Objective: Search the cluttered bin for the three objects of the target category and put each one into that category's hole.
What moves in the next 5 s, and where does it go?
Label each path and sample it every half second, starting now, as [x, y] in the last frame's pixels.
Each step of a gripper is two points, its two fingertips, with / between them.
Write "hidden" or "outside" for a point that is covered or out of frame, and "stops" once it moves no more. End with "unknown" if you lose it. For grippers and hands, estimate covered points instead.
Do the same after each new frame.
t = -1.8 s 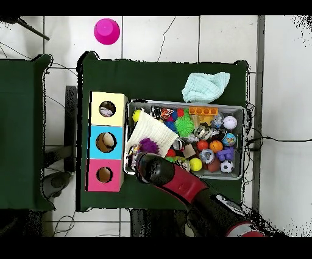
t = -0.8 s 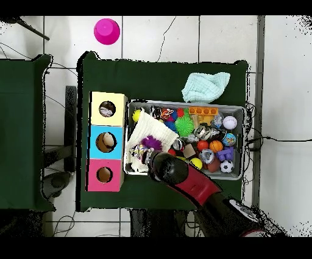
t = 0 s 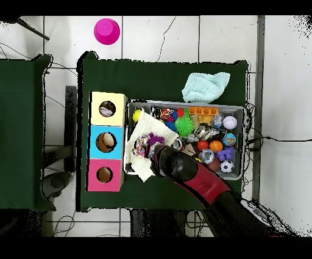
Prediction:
purple spiky toy: [154, 142] [153, 142] [152, 142] [151, 144] [150, 146] [150, 146] [152, 146] [151, 147] stops
gripper: [147, 147]/[156, 149] [145, 145]/[154, 146] [142, 144]/[151, 146] [137, 142]/[146, 144] [131, 140]/[138, 142] [133, 147]/[133, 147] [135, 144]/[145, 144] [144, 142]/[154, 143] [149, 139]/[159, 140] [153, 143]/[160, 144] [156, 145]/[156, 145]

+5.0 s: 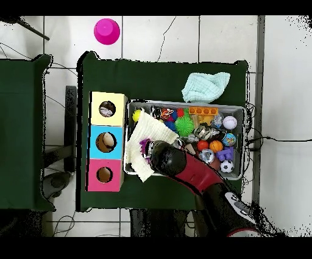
gripper: [156, 145]/[156, 145] [151, 144]/[160, 146] [155, 146]/[155, 146] [155, 146]/[155, 146] [149, 151]/[149, 151] [141, 158]/[141, 158] [137, 149]/[148, 149] [144, 141]/[154, 140] [156, 131]/[166, 130] [166, 127]/[176, 127] [165, 131]/[175, 130]

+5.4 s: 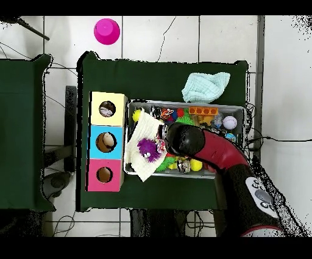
gripper: [164, 129]/[174, 129] [160, 125]/[169, 126] [153, 127]/[163, 128] [145, 137]/[154, 136] [149, 142]/[158, 140] [158, 139]/[168, 137] [163, 134]/[172, 133] [164, 136]/[173, 135] [168, 139]/[178, 138] [160, 141]/[169, 142] [151, 144]/[160, 144]

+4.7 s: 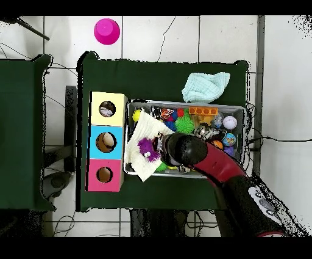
purple spiky toy: [149, 149] [149, 149] [149, 149] [149, 150] [151, 149] [152, 147] [154, 146] [153, 146] [149, 149] stops
gripper: [156, 142]/[165, 143] [150, 145]/[159, 145] [149, 149]/[158, 149] [152, 148]/[161, 148] [154, 147]/[163, 146] [157, 145]/[166, 144] [161, 141]/[170, 140] [164, 135]/[173, 133] [170, 129]/[179, 128] [170, 129]/[180, 128] [168, 127]/[178, 127]

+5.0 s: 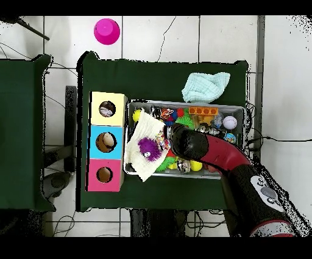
multicolored rope knot ball: [165, 140] [165, 140] [165, 140] [165, 140] [165, 140] [166, 140] [167, 140] [168, 137] [168, 128] [159, 110] [135, 93]
gripper: [168, 127]/[178, 127] [166, 126]/[175, 125] [164, 127]/[173, 126] [160, 130]/[169, 129] [158, 135]/[167, 134] [163, 138]/[163, 138] [166, 139]/[166, 139] [168, 136]/[168, 136] [170, 129]/[170, 129] [166, 114]/[166, 114] [139, 96]/[139, 96]

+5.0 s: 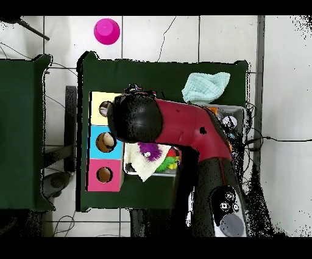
multicolored rope knot ball: [135, 93] [114, 84] [115, 81] [125, 78] [128, 77] [127, 75] [125, 74] [118, 74] [110, 83] [112, 90] [114, 92]
gripper: [138, 96]/[138, 96] [116, 87]/[116, 87] [119, 84]/[119, 84] [128, 80]/[128, 80] [130, 79]/[130, 79] [130, 77]/[130, 77] [128, 75]/[128, 75] [122, 76]/[122, 76] [112, 85]/[112, 85] [113, 95]/[113, 95] [118, 92]/[118, 92]

